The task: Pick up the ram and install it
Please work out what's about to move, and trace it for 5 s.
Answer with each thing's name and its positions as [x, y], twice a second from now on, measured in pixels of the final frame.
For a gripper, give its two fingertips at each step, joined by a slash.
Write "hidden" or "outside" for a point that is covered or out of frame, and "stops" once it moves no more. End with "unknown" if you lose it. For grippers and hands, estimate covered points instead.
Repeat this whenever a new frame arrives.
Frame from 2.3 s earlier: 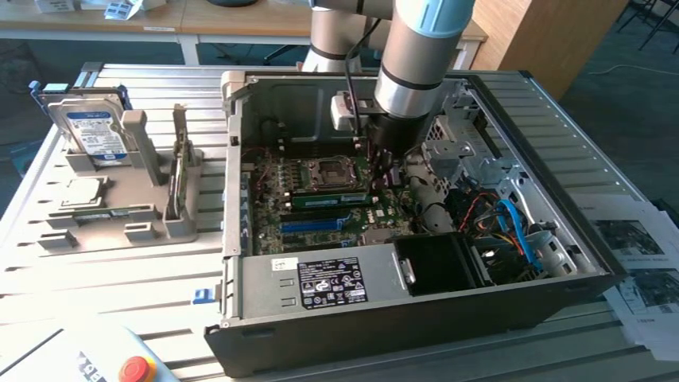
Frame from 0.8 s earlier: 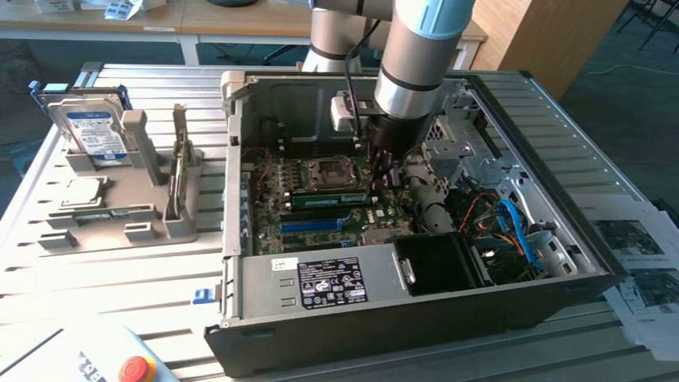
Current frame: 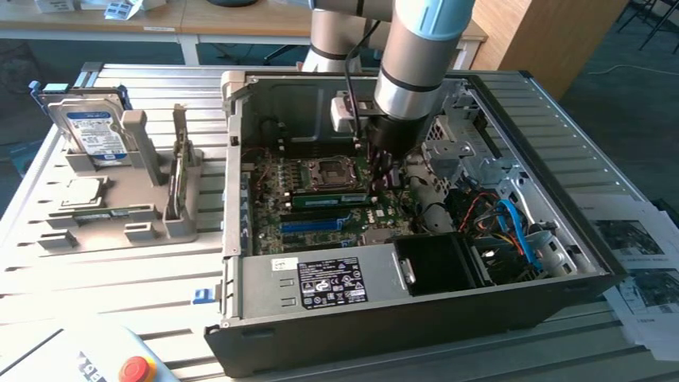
gripper: [383, 222]/[383, 222] [384, 218]/[384, 218] [384, 217]/[384, 217] [384, 217]/[384, 217] [382, 217]/[382, 217] [375, 217]/[375, 217] [368, 216]/[368, 216] [361, 216]/[361, 216] [357, 216]/[357, 217] [352, 217]/[352, 217] [347, 216]/[347, 217]

